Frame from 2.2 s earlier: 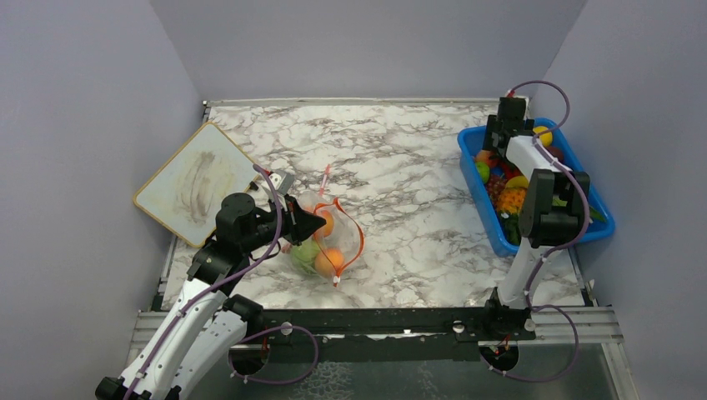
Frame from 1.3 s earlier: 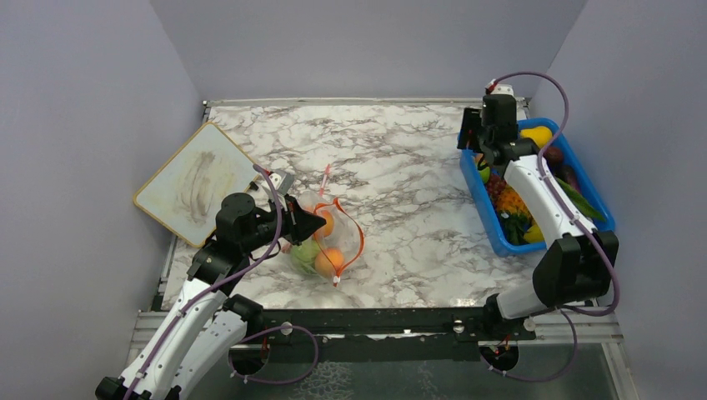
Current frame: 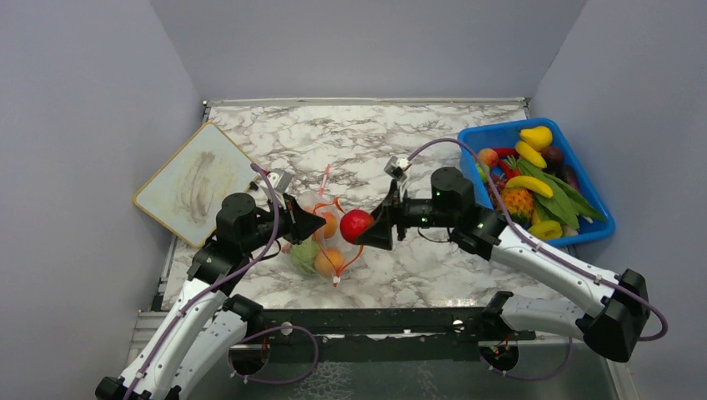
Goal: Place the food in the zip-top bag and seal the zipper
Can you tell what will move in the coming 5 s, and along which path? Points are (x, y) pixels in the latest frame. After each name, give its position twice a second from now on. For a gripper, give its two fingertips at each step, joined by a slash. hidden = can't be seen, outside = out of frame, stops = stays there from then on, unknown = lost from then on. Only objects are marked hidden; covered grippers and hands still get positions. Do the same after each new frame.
red apple: (357, 227) (342, 233) (335, 232) (336, 239) (337, 245) (339, 242) (341, 237) (339, 240) (339, 243) (344, 244) (345, 245)
orange round fruit: (329, 262) (334, 260) (338, 259) (338, 260) (338, 261) (340, 263) (345, 262) (333, 265) (325, 267) stops
orange round fruit: (324, 224) (324, 222) (325, 220) (329, 225) (332, 230) (336, 225) (343, 219) (334, 222) stops
robot's right gripper: (356, 239)/(363, 223) (333, 244)/(345, 229) (324, 245)/(339, 230) (324, 244)/(344, 223) (350, 232)/(364, 223) (361, 237)/(362, 236) (358, 221)/(359, 220) (358, 224)/(359, 223) (356, 231)/(359, 229) (356, 221)/(373, 211) (390, 176)/(408, 170)

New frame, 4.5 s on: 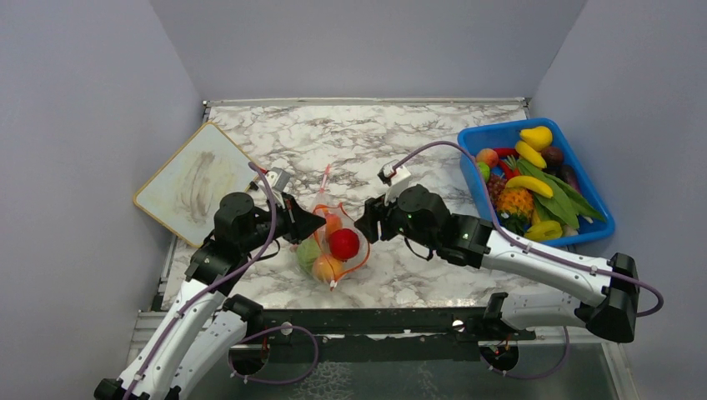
yellow-pink peach: (487, 158) (487, 158) hidden (487, 158) (487, 158) hidden (487, 158) (488, 156) (483, 150) (472, 145) (448, 156)
robot's right gripper: (356, 222)/(373, 212) (387, 179)/(405, 173) (453, 138)/(472, 139) (484, 146)/(504, 149) (486, 152)/(510, 158) (479, 160)/(500, 166) (480, 161)/(496, 165) (486, 155)/(498, 158) (484, 153)/(495, 156) (476, 147)/(486, 149) (446, 155)/(457, 154)

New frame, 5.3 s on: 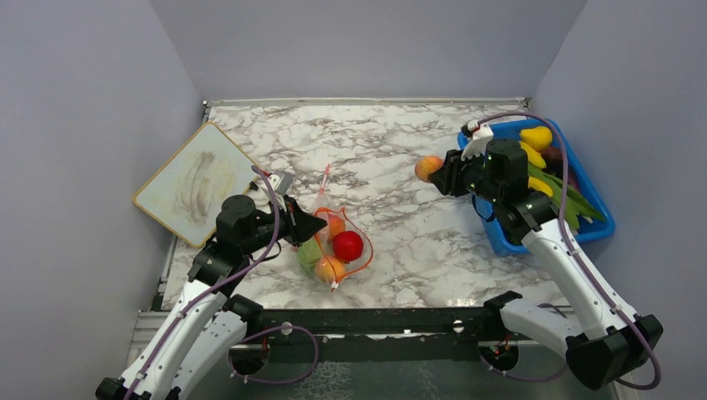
clear zip-top bag with orange zipper: (333, 243) (333, 242) (333, 242) (333, 241) (336, 241) (340, 241) (344, 241) (345, 242) (346, 243) (356, 239) (366, 235)
red apple: (346, 245) (346, 245) (347, 245) (347, 244) (350, 242) (353, 240) (356, 239) (357, 240) (358, 242) (366, 239) (374, 237)
yellow-pink peach: (430, 169) (395, 192) (361, 214) (335, 233) (334, 234) (334, 235) (334, 236) (333, 239) (333, 241) (342, 238) (351, 235)
orange round fruit: (329, 270) (329, 268) (329, 266) (331, 265) (335, 265) (339, 265) (344, 265) (342, 267) (342, 268) (352, 265) (362, 262)
orange round fruit: (331, 227) (331, 225) (330, 224) (329, 223) (332, 223) (334, 223) (336, 223) (336, 225) (337, 226) (344, 222) (350, 218)
green cabbage: (313, 255) (313, 254) (313, 254) (313, 253) (318, 255) (323, 256) (327, 257) (326, 259) (326, 259) (335, 256) (343, 252)
robot's left gripper: (326, 220)/(326, 220) (327, 220)/(327, 221) (328, 215)/(328, 215) (329, 216)/(329, 216) (329, 216)/(329, 216) (331, 216)/(331, 216) (331, 216)/(332, 216) (332, 217)/(333, 217) (335, 220)/(336, 220) (330, 218)/(338, 228) (335, 227)/(340, 248)
robot's right gripper: (431, 176)/(440, 173) (398, 207)/(403, 202) (360, 241)/(363, 234) (343, 238)/(349, 231) (347, 233)/(353, 226) (334, 235)/(342, 226) (341, 231)/(355, 214) (355, 232)/(370, 214) (359, 231)/(369, 221) (379, 223)/(381, 222) (394, 213)/(395, 214)

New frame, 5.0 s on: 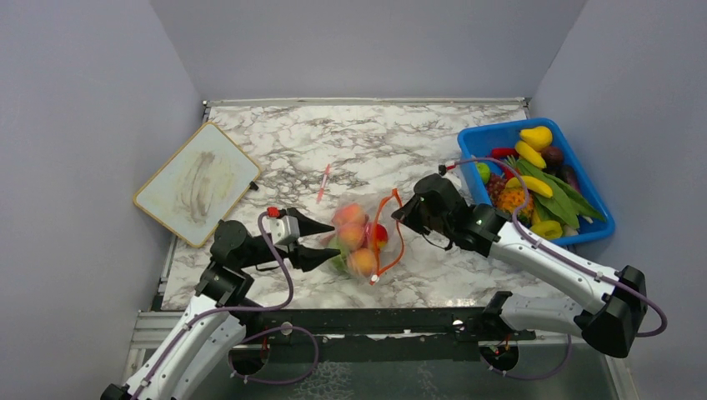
red apple: (374, 236) (378, 240) (382, 242) stops
orange round fruit: (350, 218) (356, 219) (362, 219) (363, 219) stops
robot's left gripper: (336, 228)/(341, 249) (360, 248)/(362, 269) (369, 266)/(371, 288) (369, 278)/(372, 301) (369, 271)/(372, 286) (369, 279)/(370, 280) (367, 273)/(367, 274) stops
robot's right gripper: (395, 214)/(396, 215) (402, 222)/(402, 224) (405, 221)/(405, 222) (407, 223)/(407, 225) (406, 223)/(406, 224) (405, 225)/(406, 226) (421, 219)/(431, 224) (404, 233)/(410, 219) (387, 264)/(385, 252) (379, 274)/(374, 258) (371, 276)/(368, 262)

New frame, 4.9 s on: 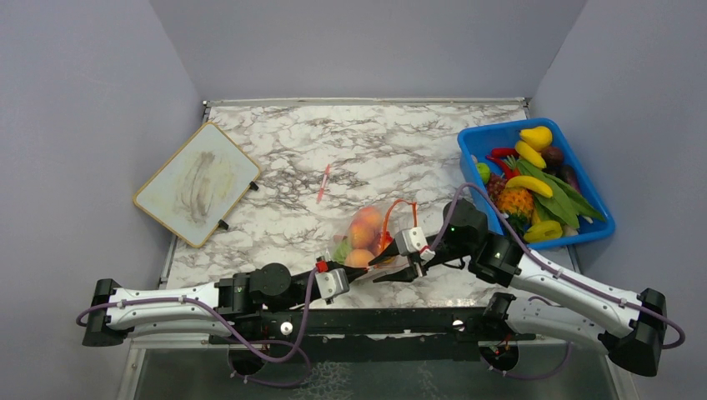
clear zip-top bag with orange zipper: (376, 236) (376, 236) (374, 238) (373, 239) (373, 239) (373, 241) (374, 245) (377, 253) (380, 259) (381, 263) (388, 265)
red apple: (383, 246) (383, 246) (382, 246) (382, 246) (382, 247) (382, 248) (384, 252) (389, 264) (395, 270) (395, 275) (401, 278)
yellow-pink peach: (361, 234) (361, 234) (363, 234) (362, 238) (363, 238) (364, 239) (366, 240) (372, 245) (377, 248) (379, 251) (382, 252)
orange round fruit: (368, 220) (368, 220) (371, 221) (370, 222) (370, 222) (372, 224) (376, 227) (389, 236) (398, 242) (401, 245) (408, 246)
green cabbage: (349, 251) (349, 251) (349, 252) (351, 254) (352, 254) (351, 256) (351, 259) (358, 271) (364, 278) (365, 281) (370, 284)
robot's left gripper: (366, 269)/(367, 269) (367, 269)/(367, 269) (365, 268)/(365, 268) (365, 266)/(367, 272) (370, 262)/(373, 274) (370, 266)/(370, 267) (363, 262)/(364, 263) (356, 255)/(356, 255) (352, 254)/(352, 254) stops
robot's right gripper: (373, 279)/(369, 265) (369, 272)/(367, 263) (372, 263)/(372, 260) (376, 260)/(375, 256) (374, 261)/(374, 258) (375, 262)/(374, 259) (379, 254)/(379, 251) (393, 243)/(393, 240) (410, 238)/(411, 235) (427, 235)/(428, 232) (452, 233)/(453, 230)

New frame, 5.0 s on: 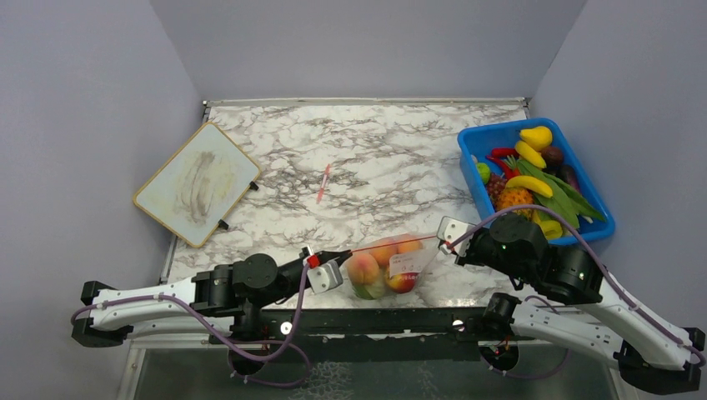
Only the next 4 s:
clear zip-top bag with orange zipper: (388, 265) (390, 262) (393, 266) (388, 255) (392, 237) (396, 219) stops
red apple: (401, 278) (401, 275) (409, 278) (404, 262) (403, 238) (401, 214) stops
orange round fruit: (362, 269) (363, 265) (368, 267) (362, 257) (366, 232) (371, 207) stops
orange round fruit: (408, 246) (409, 243) (416, 247) (408, 239) (417, 242) (426, 244) stops
green cabbage: (370, 284) (371, 280) (382, 283) (380, 277) (379, 257) (379, 237) stops
robot's left gripper: (350, 251)/(350, 251) (350, 251)/(350, 251) (350, 244)/(354, 252) (337, 227)/(353, 250) (326, 218)/(351, 251) (323, 219)/(349, 251) (316, 217)/(348, 242) (314, 211)/(352, 226) (301, 199)/(339, 212)
robot's right gripper: (453, 233)/(454, 231) (456, 235)/(457, 232) (449, 241)/(449, 238) (422, 218)/(423, 216) (426, 189)/(427, 187) (432, 178)/(440, 170) (416, 179)/(447, 156) (414, 195)/(444, 181) (421, 194)/(450, 182)

